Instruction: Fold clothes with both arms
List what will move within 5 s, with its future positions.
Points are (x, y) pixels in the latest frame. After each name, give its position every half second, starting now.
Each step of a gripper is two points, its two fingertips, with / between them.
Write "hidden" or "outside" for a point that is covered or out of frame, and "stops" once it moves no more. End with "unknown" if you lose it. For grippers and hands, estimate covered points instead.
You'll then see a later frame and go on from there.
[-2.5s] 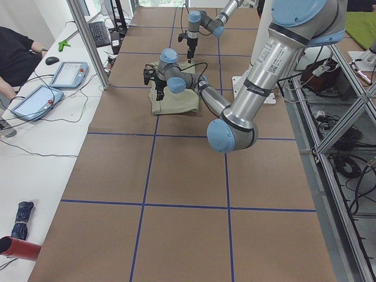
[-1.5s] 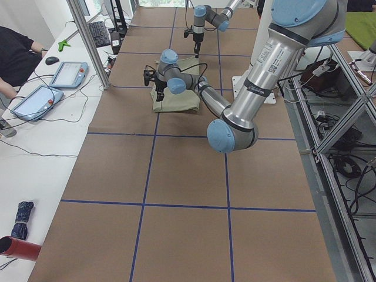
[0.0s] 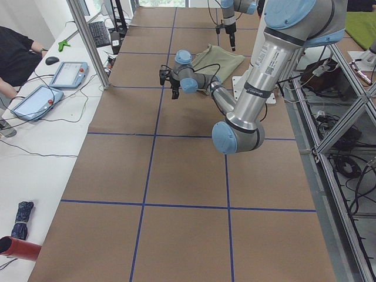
olive green shirt: (209, 69) (210, 69) (210, 69) (210, 69) (207, 71) (200, 75) (193, 79) (184, 82) (177, 84) (175, 84) (173, 85)
robot's left gripper: (171, 99)/(170, 90) (203, 94)/(199, 83) (215, 96)/(211, 85) (213, 97)/(209, 87) (211, 93)/(209, 90) (194, 93)/(193, 93) (173, 96)/(172, 95) (153, 94)/(153, 93) (141, 88)/(141, 87) (137, 92)/(137, 84) (143, 97)/(144, 85)
robot's right gripper: (236, 52)/(236, 49) (212, 47)/(214, 44) (206, 46)/(209, 43) (205, 47)/(208, 44) (205, 47)/(208, 44) (204, 47)/(207, 44) (203, 46)/(206, 44) (201, 46)/(205, 43) (200, 47)/(203, 44) (196, 49)/(200, 46) (194, 58)/(196, 53)

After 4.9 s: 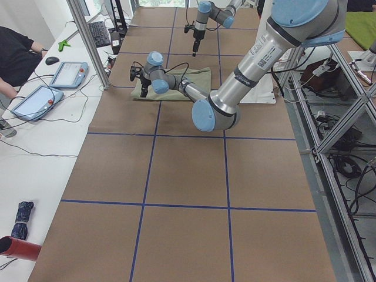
robot's left gripper: (142, 97)/(142, 85) (149, 99)/(151, 87) (151, 100)/(153, 88) stops
robot's right gripper: (194, 57)/(196, 52) (193, 68)/(193, 61) (197, 73)/(196, 65) (198, 73)/(197, 65) (198, 73)/(196, 65) (196, 72)/(195, 64) (198, 73)/(196, 65) (199, 74)/(197, 66) (198, 73)/(197, 65) (197, 69)/(195, 60) (195, 64)/(193, 56)

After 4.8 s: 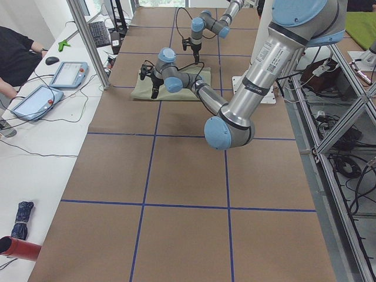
robot's right gripper: (197, 65)/(195, 57) (189, 65)/(188, 57) (180, 70)/(178, 62) (178, 72)/(176, 64) (177, 71)/(175, 62) (175, 68)/(174, 59) (173, 66)/(172, 58) (168, 69)/(167, 61) (162, 72)/(161, 63) (160, 72)/(159, 64) (158, 68)/(157, 60)

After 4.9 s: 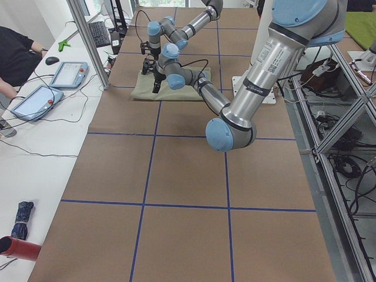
robot's left gripper: (154, 92)/(156, 80) (154, 92)/(156, 80) (153, 94)/(156, 81) (153, 94)/(155, 82) (153, 94)/(155, 82) (153, 94)/(155, 82) (172, 93)/(172, 80) (201, 95)/(198, 83) (208, 97)/(204, 86) (208, 99)/(204, 89) (207, 101)/(204, 92)
robot's right gripper: (158, 69)/(157, 60) (156, 66)/(155, 57) (153, 67)/(152, 58) (148, 73)/(147, 64) (145, 69)/(144, 60) (141, 61)/(141, 52) (155, 57)/(153, 49) (178, 52)/(177, 45) (183, 54)/(183, 47) stops

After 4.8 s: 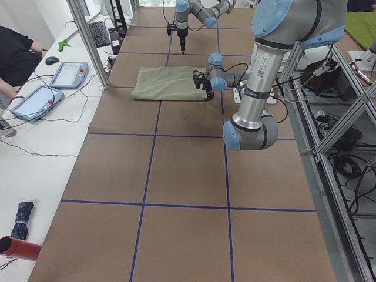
robot's left gripper: (207, 101)/(204, 91) (206, 101)/(204, 94) (205, 97)/(205, 96) (206, 94)/(206, 93) (207, 94)/(206, 93) (207, 94)/(206, 93) (207, 93)/(206, 92) (207, 93)/(207, 92) (207, 92)/(207, 92) (207, 91)/(207, 90) (209, 89)/(209, 88)
robot's right gripper: (183, 55)/(183, 47) (184, 55)/(183, 48) (184, 56)/(184, 48) (192, 61)/(193, 54) (201, 68)/(205, 62) (206, 73)/(211, 66) (205, 78)/(211, 72) (205, 79)/(211, 72) (207, 78)/(211, 74) (207, 76)/(207, 76) (207, 74)/(207, 74)

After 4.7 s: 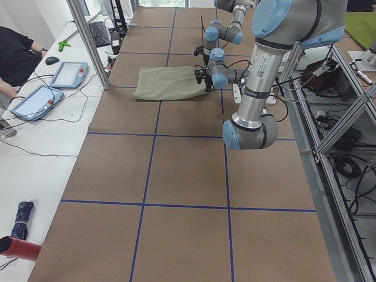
olive green shirt: (173, 83) (181, 84) (188, 85) (187, 85) (185, 85) (181, 86) stops
robot's left gripper: (207, 91)/(207, 90) (212, 87)/(212, 86) (224, 86)/(224, 85) (223, 83)/(222, 82) (197, 82)/(197, 81) (185, 84)/(185, 83) (177, 86)/(177, 85) (158, 95)/(155, 86) (156, 101)/(154, 89) (156, 109)/(156, 97) (157, 111)/(156, 99)
robot's right gripper: (207, 76)/(207, 76) (209, 73)/(209, 72) (222, 67)/(222, 67) (218, 65)/(218, 65) (202, 66)/(203, 66) (188, 68)/(188, 68) (172, 70)/(173, 70) (163, 71)/(169, 68) (168, 74)/(175, 69) (181, 84)/(183, 77) (175, 87)/(176, 79)

